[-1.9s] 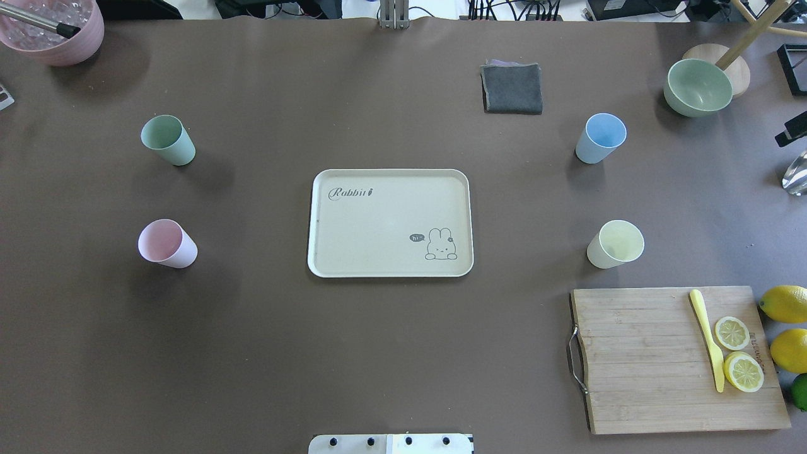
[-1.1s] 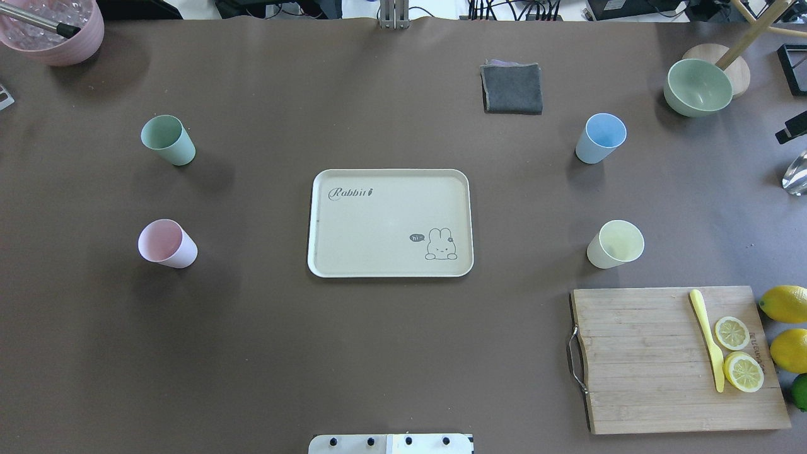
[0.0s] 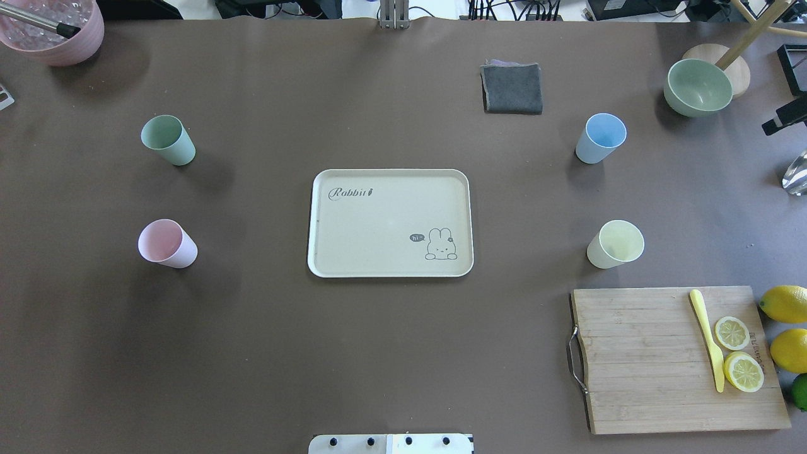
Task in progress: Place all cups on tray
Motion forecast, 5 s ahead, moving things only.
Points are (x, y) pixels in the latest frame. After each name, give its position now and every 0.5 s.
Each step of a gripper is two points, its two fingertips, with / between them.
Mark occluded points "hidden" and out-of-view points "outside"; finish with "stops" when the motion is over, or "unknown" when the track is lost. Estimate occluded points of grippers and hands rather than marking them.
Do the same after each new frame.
pale yellow cup: (615, 245) (615, 245) (615, 245) (615, 245) (615, 245) (615, 245) (615, 245) (615, 245) (586, 221) (534, 187) (495, 195)
robot's left gripper: outside outside outside outside outside (12, 154)/(62, 153) (41, 156)/(91, 155) (58, 166)/(107, 164) (102, 206)/(150, 207) (118, 232)/(161, 235) (142, 244)/(153, 245)
robot's right gripper: (769, 132)/(806, 125) (775, 116)/outside (777, 116)/outside (745, 119)/(786, 118) (677, 158)/(720, 157) (630, 209)/(674, 204) (622, 228)/(662, 222) (620, 241)/(648, 237) (609, 225)/(610, 225) (553, 183)/(555, 183) (512, 192)/(514, 192)

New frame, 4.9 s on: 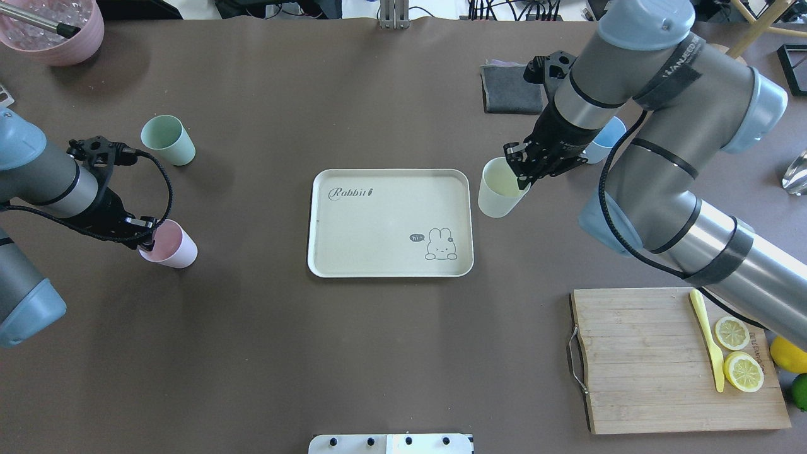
green cup: (168, 140) (168, 140) (168, 140) (168, 140) (168, 140) (168, 140) (168, 140) (168, 140) (169, 141) (200, 144) (271, 150)
pink cup: (168, 243) (213, 226) (284, 229) (328, 235) stops
pale yellow cup: (503, 188) (473, 212) (461, 222) (457, 228) stops
blue cup: (601, 137) hidden hidden (601, 137) (601, 137) (601, 137) (601, 137) (586, 131) (530, 135) (477, 155) (446, 180)
robot's left gripper: (131, 243)/(156, 245) (185, 229)/(186, 229) (283, 227)/(284, 227) (309, 236)/(316, 236) (236, 189)/(279, 186) (111, 115)/(163, 119) (87, 100)/(138, 104) (94, 112)/(140, 116) (121, 139)/(160, 143) (170, 136)/(172, 136) (246, 143)/(247, 143)
robot's right gripper: (523, 186)/(525, 186) (491, 212)/(492, 212) (476, 225)/(478, 225) (473, 217)/(485, 217) (548, 139)/(591, 141) (618, 111)/(660, 112) (607, 132)/(648, 132) (609, 135)/(617, 135) (546, 124)/(547, 124) (489, 161)/(491, 161) (462, 187)/(469, 187)

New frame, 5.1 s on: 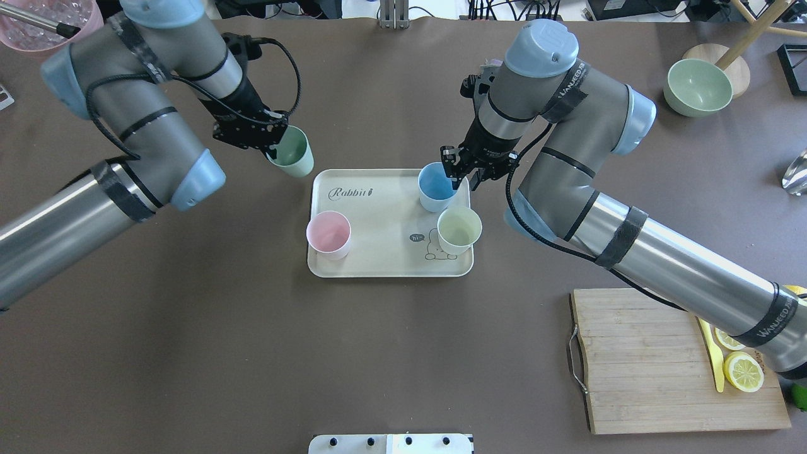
green cup: (291, 151) (330, 185) (335, 190) stops
robot's left gripper: (270, 155)/(271, 155) (316, 193)/(318, 193) (276, 176)/(310, 172) (138, 144)/(188, 147) outside/(38, 137) outside outside stops
robot's right gripper: (457, 186)/(472, 187) (455, 155)/(499, 160) (519, 136)/(564, 141) (614, 128)/(655, 127) (699, 139)/(738, 133) (752, 139)/(791, 131) (761, 138)/(801, 130) stops

